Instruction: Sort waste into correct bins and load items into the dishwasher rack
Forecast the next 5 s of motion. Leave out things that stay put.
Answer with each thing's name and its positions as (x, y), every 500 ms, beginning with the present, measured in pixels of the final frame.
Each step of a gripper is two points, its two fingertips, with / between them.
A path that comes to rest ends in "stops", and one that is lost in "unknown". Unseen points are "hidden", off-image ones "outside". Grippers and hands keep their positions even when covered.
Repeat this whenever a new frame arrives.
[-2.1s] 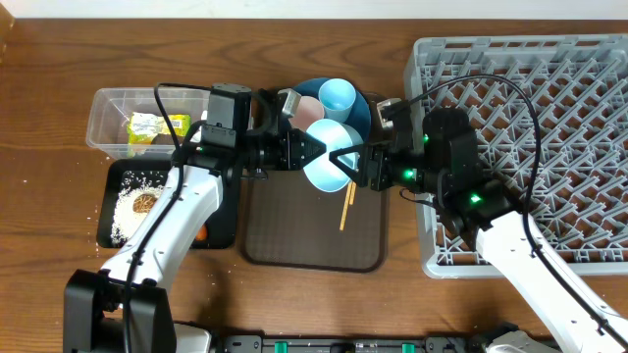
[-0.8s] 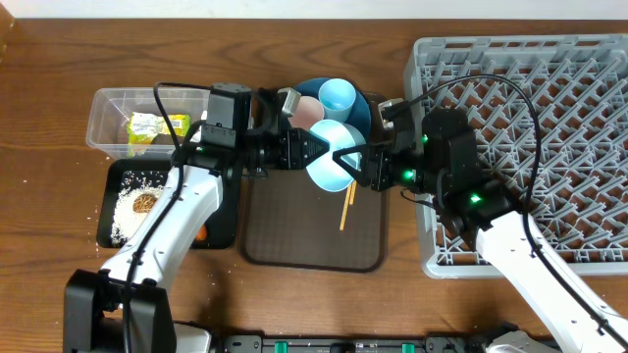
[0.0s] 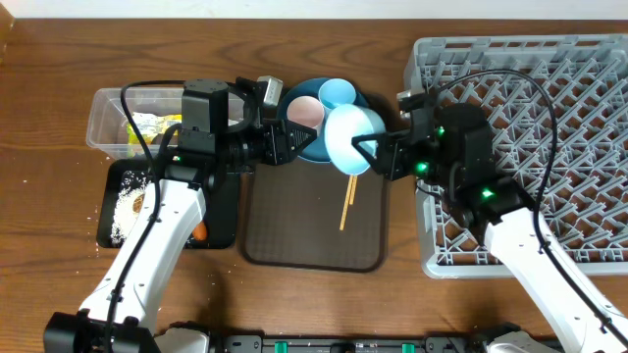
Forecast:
light blue bowl: (354, 139) (397, 109) (446, 88) (454, 82) (447, 82) (443, 82) (441, 82) (441, 79) (440, 75) (440, 73) (469, 71)
robot's right gripper: (358, 139)/(373, 136) (397, 110)/(415, 106) (436, 95)/(459, 91) (438, 87)/(460, 84) (433, 86)/(454, 84) (428, 87)/(449, 85) (426, 87)/(447, 85) (427, 83)/(448, 81) (426, 79)/(446, 78) (426, 76)/(447, 75) (448, 72)/(470, 71)

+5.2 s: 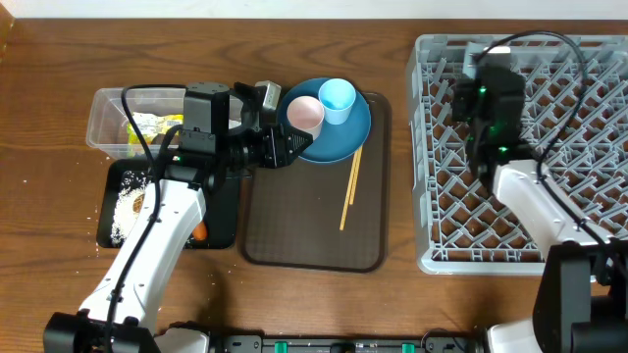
light blue bowl: (481, 71) (472, 77) (470, 79) (467, 82) (456, 94) (447, 104) stops
robot's left gripper: (300, 137)/(310, 137) (300, 137)/(310, 137) (300, 137)/(310, 137) (300, 137)/(310, 137) (297, 136)/(312, 137) (292, 137)/(308, 137) (282, 123)/(302, 121) (284, 101)/(305, 97) (278, 115)/(298, 111) (288, 121)/(290, 121) (274, 109)/(275, 109)
robot's right gripper: (467, 76)/(489, 76) (461, 83)/(482, 82) (459, 84)/(480, 83) (456, 86)/(478, 85) (443, 78)/(492, 75) (448, 67)/(503, 62) (424, 100)/(477, 94) (418, 111)/(468, 104) (417, 115)/(467, 108) (417, 115)/(467, 109) (408, 118)/(455, 110)

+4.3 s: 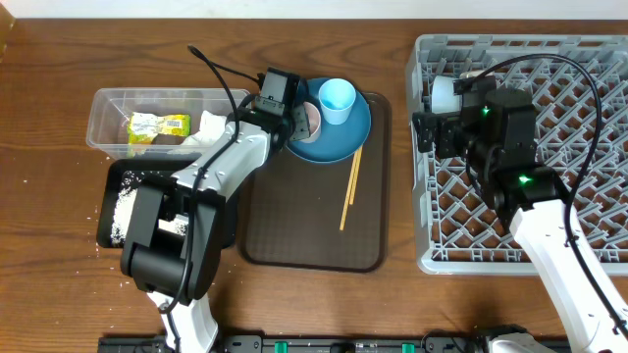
pink cup: (303, 122) (302, 113) (300, 105) (325, 110) (350, 121) (366, 130) stops
robot's left gripper: (285, 122)/(294, 120) (283, 120)/(284, 120) (285, 102)/(285, 102) (326, 103)/(326, 103) (353, 113)/(354, 113) (363, 119)/(363, 119) (363, 119)/(363, 119) (369, 123)/(369, 123) stops
robot's right gripper: (417, 115)/(467, 109) (416, 116)/(466, 109) (405, 117)/(441, 105) (399, 155)/(409, 117) (383, 165)/(390, 121) (374, 169)/(378, 123) (374, 164)/(378, 122) (368, 163)/(371, 124) (368, 159)/(371, 121) (369, 152)/(371, 124) (369, 150)/(371, 121)

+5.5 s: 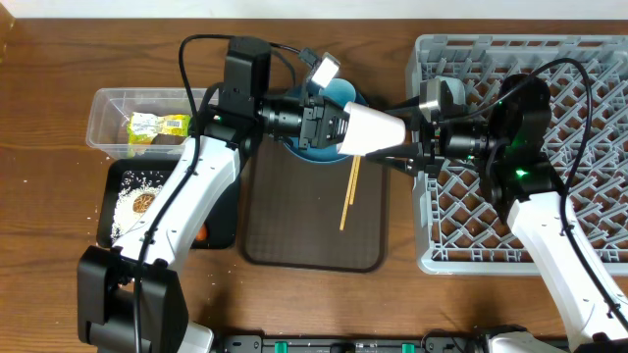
pink cup: (371, 129) (372, 124) (383, 116) (431, 95) (494, 88) (541, 93) (538, 92) (515, 116) (502, 129) (495, 136) (495, 136)
robot's left gripper: (368, 125)/(369, 127) (364, 125)/(367, 128) (341, 106)/(349, 109) (330, 108)/(340, 109) (323, 113)/(334, 113) (317, 112)/(329, 113) (313, 121)/(324, 121) (304, 126)/(317, 125) (304, 126)/(317, 125) (303, 125)/(318, 124) (304, 106)/(329, 107)
robot's right gripper: (369, 149)/(371, 120) (368, 146)/(371, 117) (382, 131)/(386, 105) (422, 111)/(428, 91) (513, 80)/(526, 81) (544, 95)/(565, 107) (524, 95)/(553, 103) (503, 116)/(529, 122) (494, 127)/(519, 133) (483, 126)/(524, 135) (494, 106)/(547, 117)

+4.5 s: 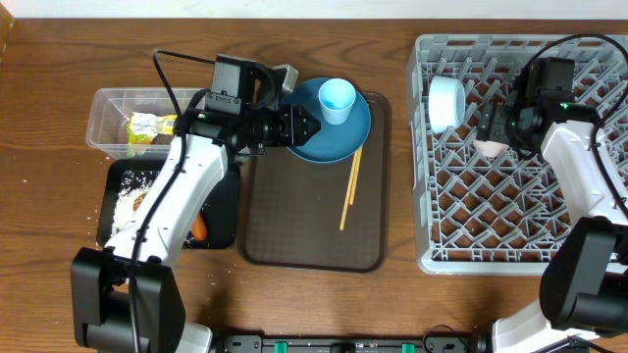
light blue cup: (337, 100) (337, 100) (337, 100) (337, 100) (339, 110) (337, 123) (335, 117) (338, 118) (336, 114) (316, 92) (329, 94)
robot's left gripper: (303, 125)/(318, 124) (304, 106)/(329, 107) (296, 93)/(342, 94) (303, 102)/(340, 101) (305, 116)/(332, 114) (314, 116)/(322, 115) (319, 121)/(321, 121) (320, 120)/(326, 120) (323, 117)/(324, 117) (292, 89)/(293, 89) (308, 95)/(308, 95)
robot's right gripper: (483, 126)/(524, 135) (494, 106)/(547, 117) (485, 108)/(536, 119) (485, 109)/(536, 119) (485, 109)/(536, 120) (485, 109)/(536, 120) (484, 110)/(535, 121) (484, 110)/(535, 121) (484, 111)/(535, 122) (456, 115)/(500, 115) (423, 125)/(440, 99)

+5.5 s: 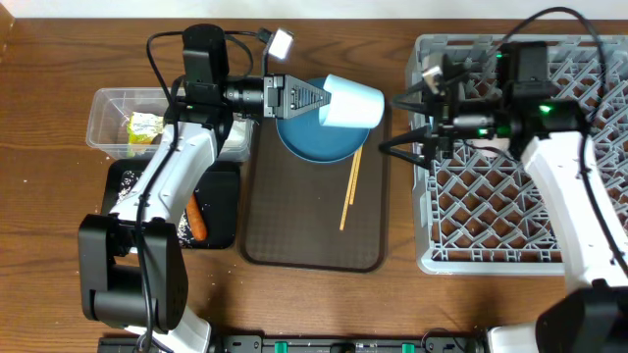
robot's left gripper: (331, 94)/(331, 94) (333, 95)/(333, 95) (333, 95)/(333, 95) (333, 96)/(333, 96) (329, 94)/(330, 94) (329, 92)/(329, 92) (336, 102)/(336, 102) (336, 103)/(336, 103) (336, 104)/(336, 104) (337, 109)/(338, 109) (333, 105)/(336, 105)
robot's right gripper: (381, 142)/(388, 104) (358, 143)/(359, 102) (359, 141)/(356, 103) (347, 141)/(346, 105) (347, 126)/(348, 109) (346, 122)/(347, 100) (344, 117)/(345, 96) stops

